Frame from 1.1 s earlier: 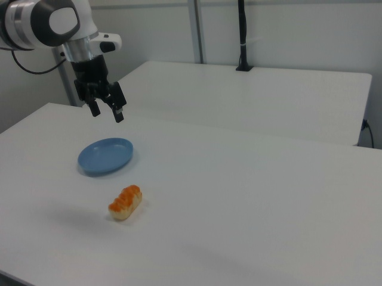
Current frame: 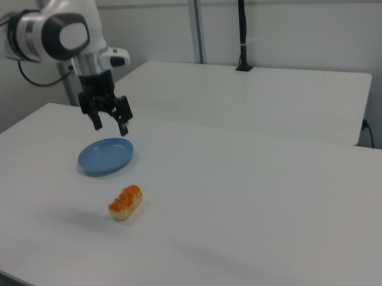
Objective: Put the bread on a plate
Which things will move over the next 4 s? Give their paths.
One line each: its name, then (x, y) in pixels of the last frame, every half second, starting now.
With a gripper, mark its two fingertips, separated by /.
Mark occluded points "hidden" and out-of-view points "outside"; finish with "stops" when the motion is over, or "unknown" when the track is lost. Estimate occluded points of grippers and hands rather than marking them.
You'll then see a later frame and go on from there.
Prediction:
bread roll: (125, 202) (125, 202) (125, 201) (126, 192) (114, 169) (103, 148) (106, 150) (108, 152) (110, 154)
gripper: (125, 133)/(102, 129) (132, 184)/(109, 179) (135, 205)/(114, 201) (135, 195)/(124, 193) (127, 156)/(117, 154) (112, 152)/(103, 148) (117, 154)/(103, 148) (118, 132)/(103, 126) (135, 116)/(115, 113)

